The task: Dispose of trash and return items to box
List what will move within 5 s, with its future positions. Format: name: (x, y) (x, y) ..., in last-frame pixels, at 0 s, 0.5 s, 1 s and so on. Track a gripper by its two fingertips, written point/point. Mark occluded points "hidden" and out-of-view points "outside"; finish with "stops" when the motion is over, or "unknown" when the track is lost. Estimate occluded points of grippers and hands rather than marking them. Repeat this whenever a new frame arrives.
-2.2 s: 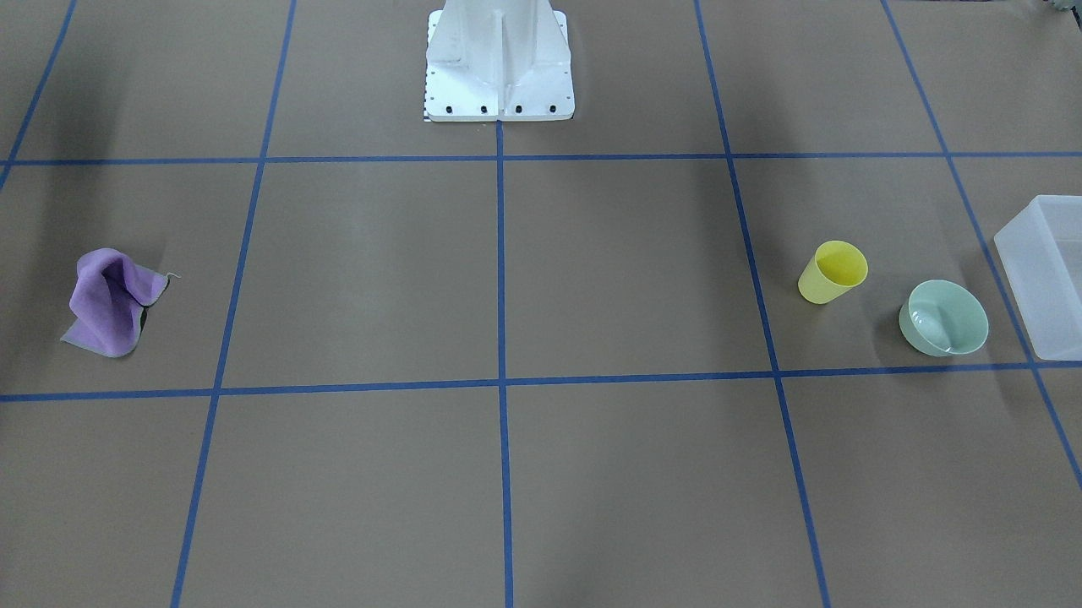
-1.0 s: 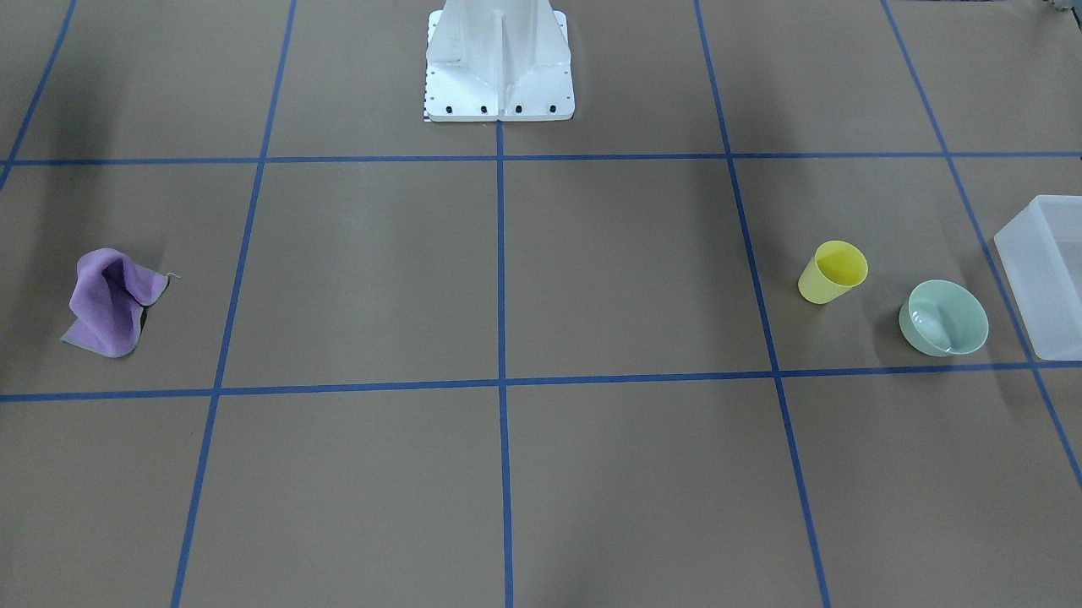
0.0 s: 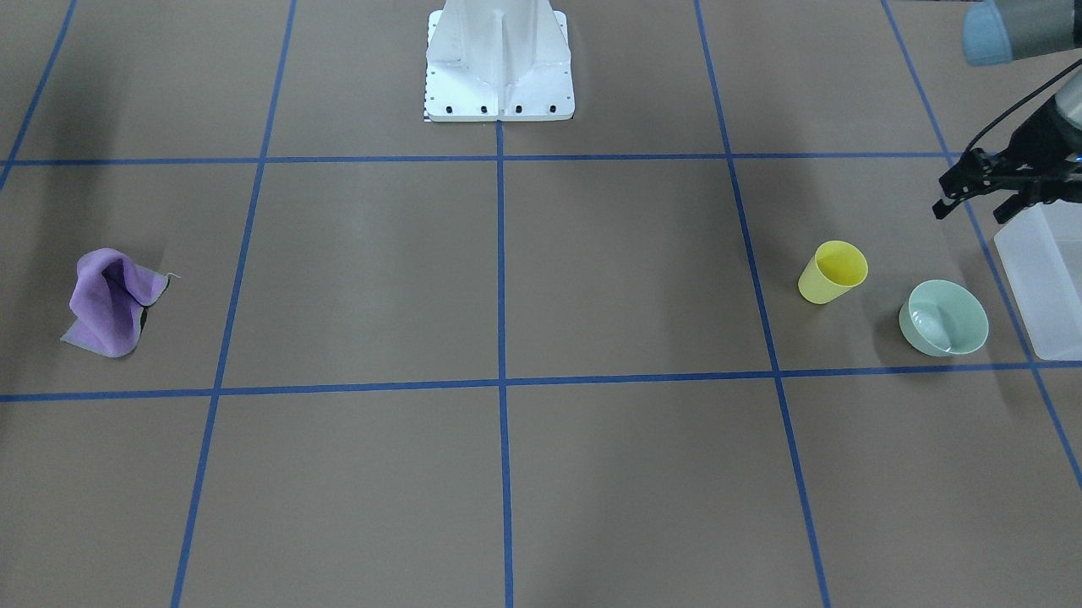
yellow cup: (832, 272) (832, 272) (830, 272) (825, 272) (820, 272) (871, 259) (957, 238) hidden hidden hidden hidden
purple cloth: (112, 302) (112, 302) (112, 302) (112, 302) (112, 302) (112, 302) (112, 302) (112, 302) (86, 297) (43, 288) (17, 282)
robot's left gripper: (997, 222)/(939, 216) (931, 249)/(874, 246) (901, 264)/(846, 262) (878, 272)/(844, 271) (844, 275)/(842, 274) (852, 248)/(850, 248) (967, 240)/(965, 240) outside outside outside outside
robot's right gripper: outside outside outside outside outside (45, 246)/outside (113, 278)/(53, 279) (132, 287)/(76, 285) (122, 283)/(102, 283) (4, 262)/(3, 262) outside

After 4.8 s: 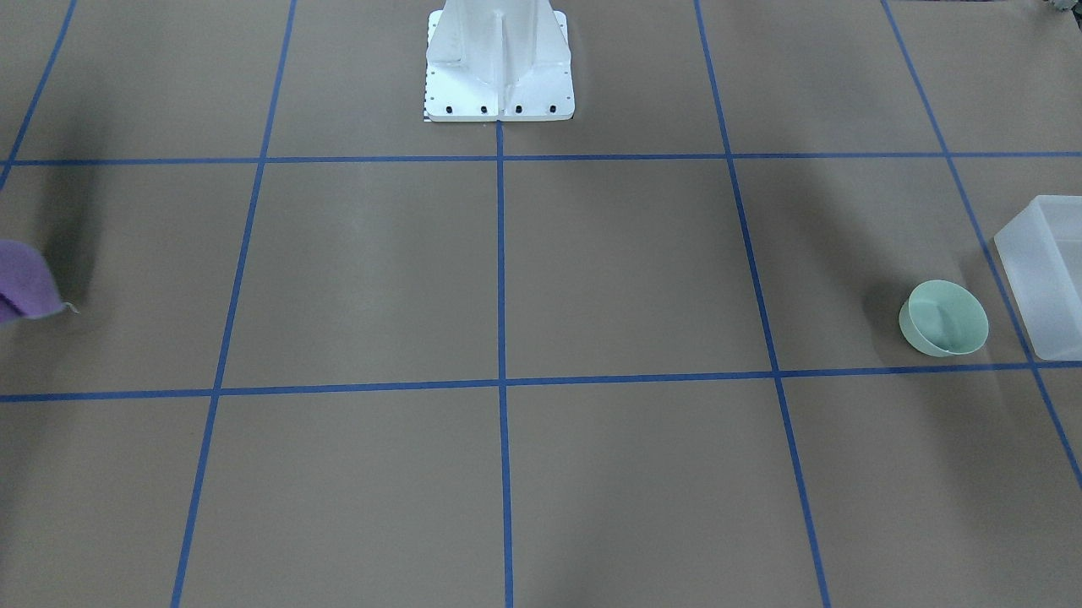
robot's left gripper: outside outside outside outside outside outside (997, 290)/(943, 293) (933, 317)/(878, 321) (920, 336)/(878, 340) (905, 334)/(904, 335) (1044, 323)/(1043, 323)

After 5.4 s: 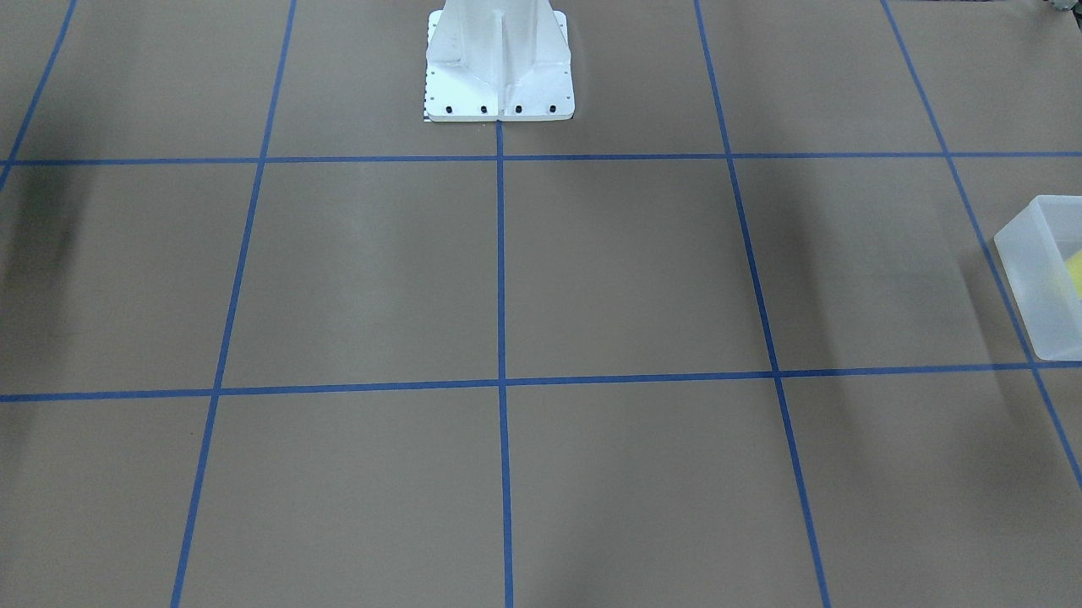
robot's left gripper: outside outside outside outside outside outside/(1059, 221) outside/(1051, 212) outside/(1051, 214) outside/(1052, 218) outside/(1049, 216) outside/(1051, 206)
robot's right gripper: outside outside (3, 277)/outside (5, 276)/outside outside outside outside outside outside outside outside

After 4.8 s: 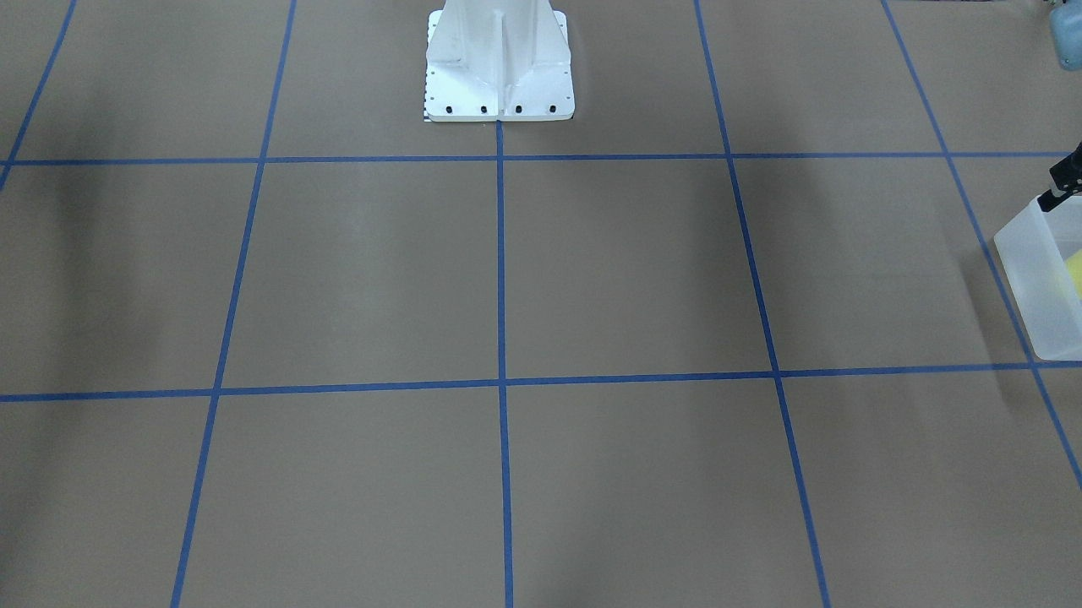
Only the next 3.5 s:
robot's left gripper: outside/(1046, 208) outside/(1065, 202) stops

